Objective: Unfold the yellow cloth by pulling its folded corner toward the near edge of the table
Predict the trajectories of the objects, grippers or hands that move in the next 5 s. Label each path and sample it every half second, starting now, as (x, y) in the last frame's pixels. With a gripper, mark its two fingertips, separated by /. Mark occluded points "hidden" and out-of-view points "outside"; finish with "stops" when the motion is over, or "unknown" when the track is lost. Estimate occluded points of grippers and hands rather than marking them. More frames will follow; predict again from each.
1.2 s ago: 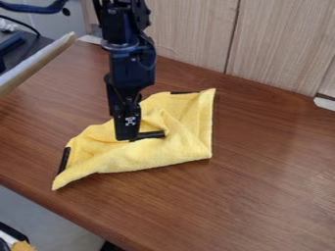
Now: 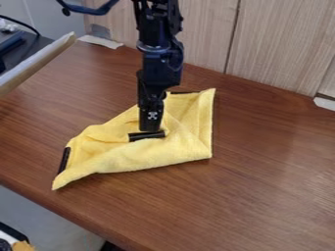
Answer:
yellow cloth: (148, 137) (148, 137) (148, 137) (148, 137) (149, 139) (149, 147) (149, 157) (151, 166) (150, 170) stops
black robot gripper: (149, 131)/(153, 124) (153, 130)/(157, 125) (154, 126)/(158, 123) (157, 125)/(159, 122) (174, 124)/(177, 122) (192, 157)/(196, 154) (199, 211)/(203, 208) (191, 249)/(196, 249) (182, 249)/(192, 249) (180, 244)/(195, 247) (189, 213)/(204, 217)

